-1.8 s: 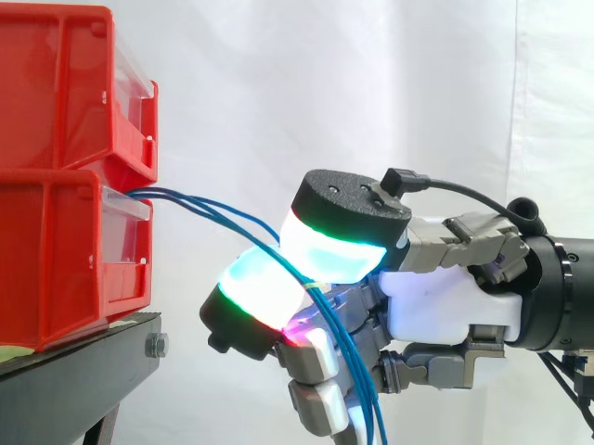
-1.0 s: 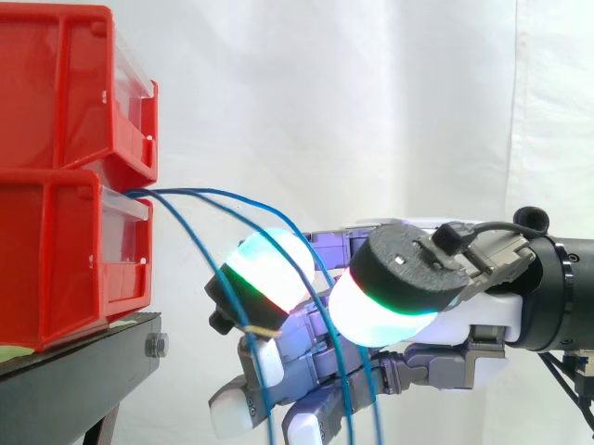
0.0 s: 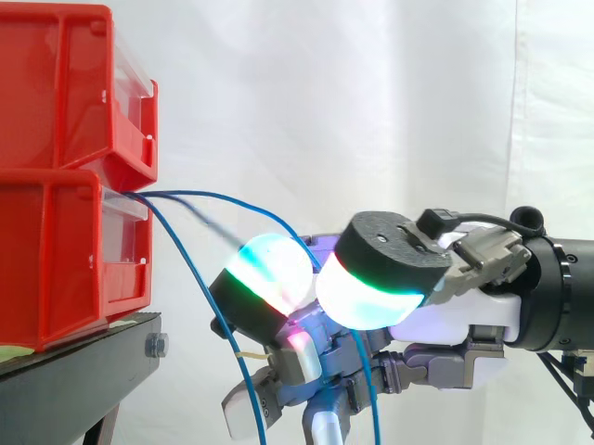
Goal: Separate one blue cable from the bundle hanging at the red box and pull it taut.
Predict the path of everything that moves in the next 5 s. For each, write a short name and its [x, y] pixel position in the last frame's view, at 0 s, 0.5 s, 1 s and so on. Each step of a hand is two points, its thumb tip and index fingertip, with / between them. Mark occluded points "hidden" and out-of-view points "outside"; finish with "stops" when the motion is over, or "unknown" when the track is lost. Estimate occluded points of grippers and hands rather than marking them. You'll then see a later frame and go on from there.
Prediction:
blue cable: [313, 259] [318, 267] [314, 270] [306, 276] [307, 277] [308, 279] [307, 274] [313, 278] [312, 280] [310, 279] [302, 279]
blue cable: [269, 277] [220, 292] stops
five-fingered robot hand: [342, 306]/[283, 257] [316, 220]/[288, 267] [298, 226]/[288, 275] [309, 253]/[291, 294] [304, 254]/[291, 293] [303, 257]/[292, 293] [304, 235]/[293, 293] [308, 253]/[295, 291] [308, 261]/[293, 291] [312, 269]/[291, 291] [307, 251]/[289, 296]

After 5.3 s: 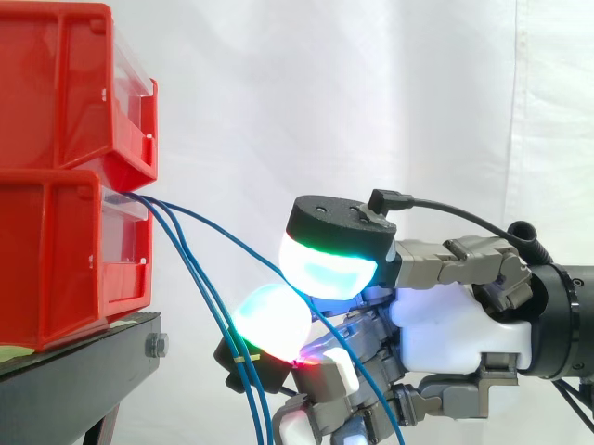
blue cable: [296, 288] [297, 288] [297, 291] [292, 292] [296, 285] [301, 281] [304, 282] [310, 283] [318, 281] [333, 265] [348, 250]
blue cable: [216, 295] [215, 295] [212, 296] [206, 299] stops
five-fingered robot hand: [304, 279]/[283, 303] [299, 274]/[285, 304] [300, 277]/[286, 306] [314, 307]/[288, 316] [313, 285]/[302, 315] [316, 244]/[295, 298] [318, 235]/[280, 297] [312, 237]/[272, 307] [309, 235]/[269, 310] [316, 217]/[284, 282] [323, 198]/[298, 253]

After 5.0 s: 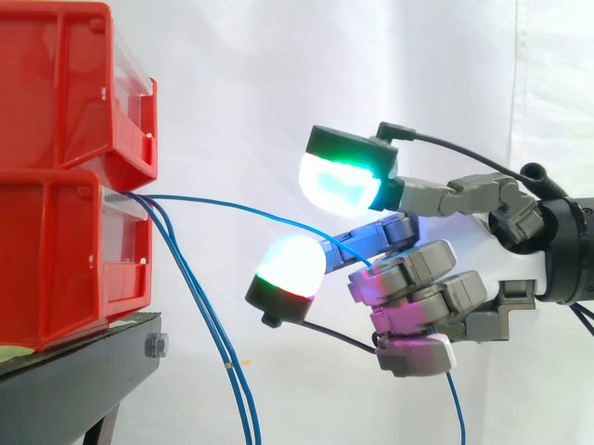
blue cable: [348, 250] [346, 242] [342, 242] [341, 242] [360, 243] [361, 235] [357, 226] [354, 219] [354, 216] [354, 214] [363, 238]
five-fingered robot hand: [323, 198]/[298, 253] [312, 204]/[290, 242] [308, 219]/[290, 245] [309, 223]/[289, 243] [310, 218]/[292, 241] [311, 208]/[296, 231] [313, 197]/[300, 220] [314, 189]/[304, 213] [316, 188]/[309, 214] [318, 186]/[314, 215] [341, 215]/[339, 245]

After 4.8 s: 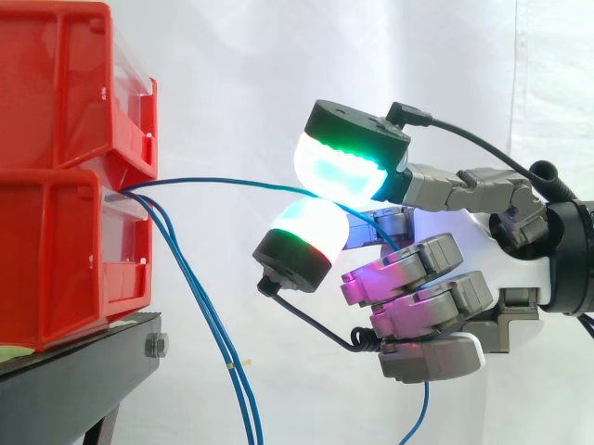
blue cable: [354, 212] [377, 275] [404, 287] [420, 237] [419, 224] [422, 227] stops
blue cable with tape tag: [200, 302] [174, 306] [151, 310] [145, 311] [154, 310] stops
blue cable: [207, 299] [183, 304] [161, 309] [151, 312] [156, 310] stops
five-fingered robot hand: [319, 185]/[317, 215] [373, 259]/[372, 289] [448, 283]/[444, 312] [509, 243]/[500, 270] [505, 230]/[495, 256] stops

